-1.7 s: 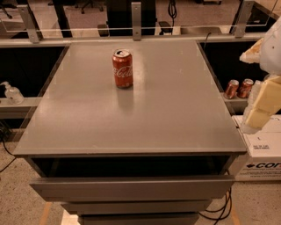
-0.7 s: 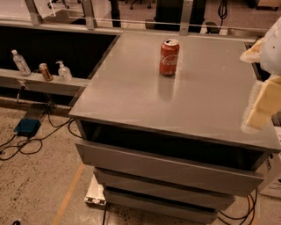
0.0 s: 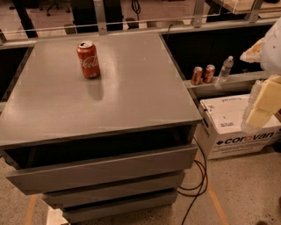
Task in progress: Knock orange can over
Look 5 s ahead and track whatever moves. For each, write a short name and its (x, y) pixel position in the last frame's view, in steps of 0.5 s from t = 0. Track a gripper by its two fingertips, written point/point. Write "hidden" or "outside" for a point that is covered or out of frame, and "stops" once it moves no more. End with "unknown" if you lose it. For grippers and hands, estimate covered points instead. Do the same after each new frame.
red Coca-Cola can: (89, 60) (89, 60) (89, 60) (89, 60) (89, 60) (89, 60) (89, 60) (89, 60) (89, 60) (89, 60) (86, 68)
robot gripper: (248, 129)/(241, 58) (265, 121)/(262, 50) (276, 109)/(273, 45) (278, 100)/(274, 43) (268, 100)/(263, 47) (260, 105)/(256, 51) (262, 120)/(256, 58) (267, 134)/(260, 64) (271, 138)/(265, 67) (271, 141)/(266, 70) (263, 137)/(259, 65)

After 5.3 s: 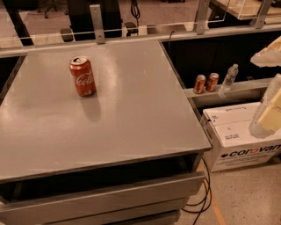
robot gripper: (256, 133)/(252, 60) (247, 131)/(245, 58) (237, 130)/(237, 55) (225, 121)/(224, 57) (213, 113)/(212, 60) (201, 108)/(199, 62) (193, 113)/(191, 66) (172, 110)/(171, 68) (162, 96)/(162, 59) (152, 86)/(153, 52) (138, 83)/(140, 50)

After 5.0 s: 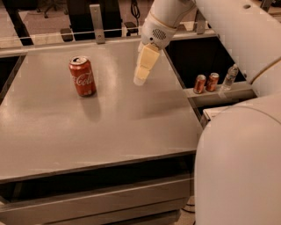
red Coca-Cola can: (83, 76) (83, 76) (83, 76) (83, 76) (83, 76) (82, 76) (78, 76) (74, 74) (72, 73) (76, 71) (80, 68)
robot gripper: (138, 83)/(140, 50) (127, 86)/(128, 53) (117, 87)/(116, 55) (115, 88)/(114, 57) (108, 87)/(106, 56) (97, 85)/(95, 54) (85, 83)/(83, 55) (78, 83)/(78, 61) (76, 82)/(76, 66) (80, 78)/(80, 64) (85, 75)/(84, 61)

